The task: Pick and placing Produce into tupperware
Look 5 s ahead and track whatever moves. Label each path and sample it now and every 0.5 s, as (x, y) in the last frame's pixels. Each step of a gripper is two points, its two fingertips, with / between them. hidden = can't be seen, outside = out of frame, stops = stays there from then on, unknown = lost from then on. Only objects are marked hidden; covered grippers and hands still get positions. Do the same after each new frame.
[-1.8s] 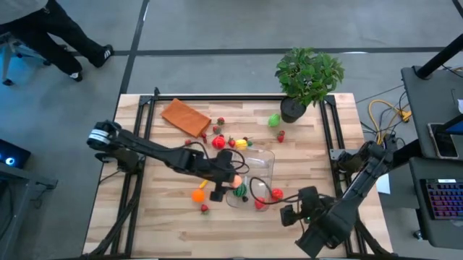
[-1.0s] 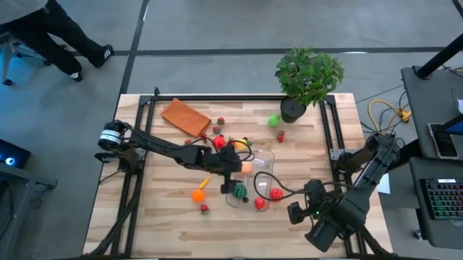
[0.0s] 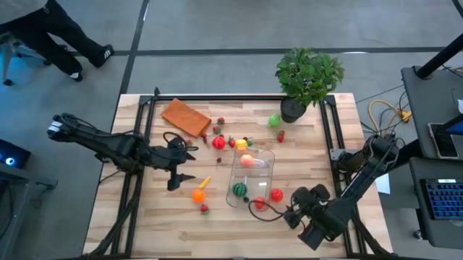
red tomato: (276, 194) (276, 194) (276, 194) (276, 195) (275, 195) (277, 193) (279, 184) (269, 177) (255, 177) (254, 175) (252, 172)
robot's left gripper: (195, 160)/(195, 176) (196, 158)/(194, 174) (201, 155)/(201, 171) (204, 155)/(204, 171) (204, 153)/(205, 169) (204, 152)/(206, 168) (205, 151)/(206, 168) (205, 149)/(207, 165) (187, 154)/(195, 166) (191, 180)/(187, 195) (200, 190)/(194, 205)
robot's right gripper: (287, 205)/(301, 193) (278, 205)/(285, 187) (275, 205)/(281, 187) (274, 205)/(279, 188) (275, 202)/(280, 190) (275, 201)/(279, 191) (283, 189)/(289, 180) (272, 178)/(278, 168) (256, 184)/(263, 172) (261, 175)/(271, 160) (266, 174)/(276, 158)

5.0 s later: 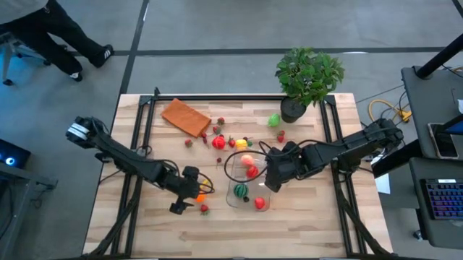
orange fruit: (198, 195) (201, 189) (204, 183) (212, 174) (237, 162) (242, 171) stops
robot's left gripper: (200, 190)/(194, 205) (202, 189)/(197, 204) (202, 191)/(199, 201) (213, 160)/(212, 172) (243, 158)/(241, 170) (234, 158)/(233, 172) (201, 171)/(199, 186) (193, 174)/(197, 185) (183, 154)/(190, 163) (180, 144)/(187, 153) (180, 144)/(187, 153)
robot's right gripper: (266, 174)/(276, 158) (268, 174)/(277, 158) (268, 174)/(278, 158) (270, 163)/(282, 148) (281, 147)/(295, 135) (283, 149)/(297, 136) (286, 157)/(298, 143) (289, 174)/(304, 167) (284, 154)/(299, 158) (279, 136)/(294, 140) (273, 139)/(288, 140)

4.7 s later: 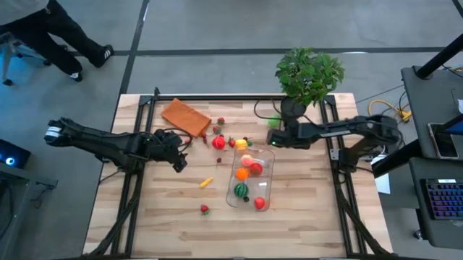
robot's left gripper: (180, 144)/(187, 153) (180, 144)/(187, 153) (180, 143)/(187, 153) (180, 143)/(187, 152) (180, 143)/(187, 152) (180, 142)/(187, 152) (180, 143)/(187, 153) (197, 142)/(200, 155) (213, 139)/(214, 150) (220, 139)/(220, 150) (220, 141)/(220, 152)
robot's right gripper: (275, 138)/(291, 140) (274, 138)/(287, 140) (278, 136)/(286, 137) (277, 137)/(283, 138) (261, 132)/(267, 132) (255, 169)/(261, 165) (254, 170)/(265, 163) (261, 153)/(274, 145) (285, 149)/(299, 146) stops

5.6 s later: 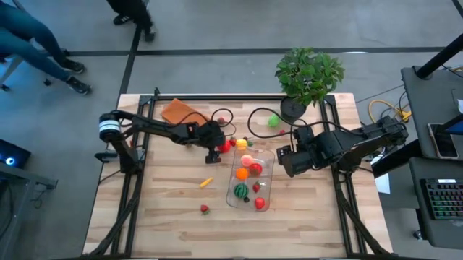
robot's left gripper: (224, 140)/(224, 152) (224, 140)/(224, 151) (227, 135)/(228, 146) (233, 134)/(234, 146) (235, 131)/(237, 143) (231, 130)/(235, 141) (231, 136)/(233, 149) (230, 138)/(233, 152) (232, 138)/(234, 151) (232, 140)/(234, 151) (228, 137)/(230, 148)

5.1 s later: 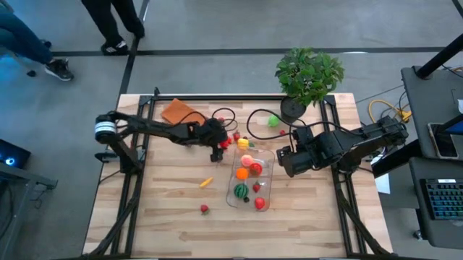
red pomegranate: (223, 142) (232, 151) (242, 161) (254, 174) (262, 183) stops
robot's left gripper: (225, 136)/(227, 147) (232, 129)/(234, 143) (246, 156)/(246, 170) (248, 156)/(249, 172) (229, 142)/(232, 158) (212, 133)/(217, 149) (208, 133)/(212, 149) stops
robot's right gripper: (286, 151)/(300, 147) (285, 149)/(299, 145) (285, 150)/(299, 146) (286, 153)/(301, 148) (291, 163)/(307, 161) (290, 166)/(305, 168) (286, 154)/(299, 159) (279, 138)/(289, 141) (275, 136)/(286, 138) (277, 135)/(286, 136) (282, 132)/(287, 133)

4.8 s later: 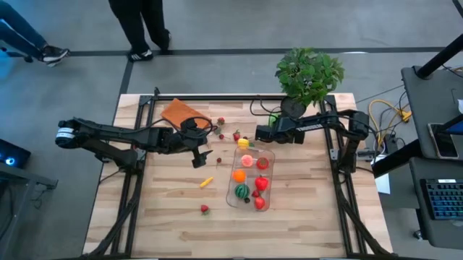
robot's left gripper: (207, 133)/(212, 149) (207, 133)/(212, 149) (207, 133)/(212, 149) (207, 132)/(212, 148) (207, 132)/(212, 148) (204, 131)/(210, 147) (204, 130)/(210, 146) (204, 131)/(209, 146) (196, 137)/(200, 152) (186, 141)/(196, 151) (185, 138)/(195, 148)
robot's right gripper: (280, 132)/(286, 133) (283, 132)/(289, 133) (284, 133)/(289, 133) (284, 134)/(288, 134) (275, 133)/(279, 134) (253, 140)/(257, 138) (252, 172)/(258, 169) (258, 147)/(272, 147) (260, 139)/(274, 137) stops

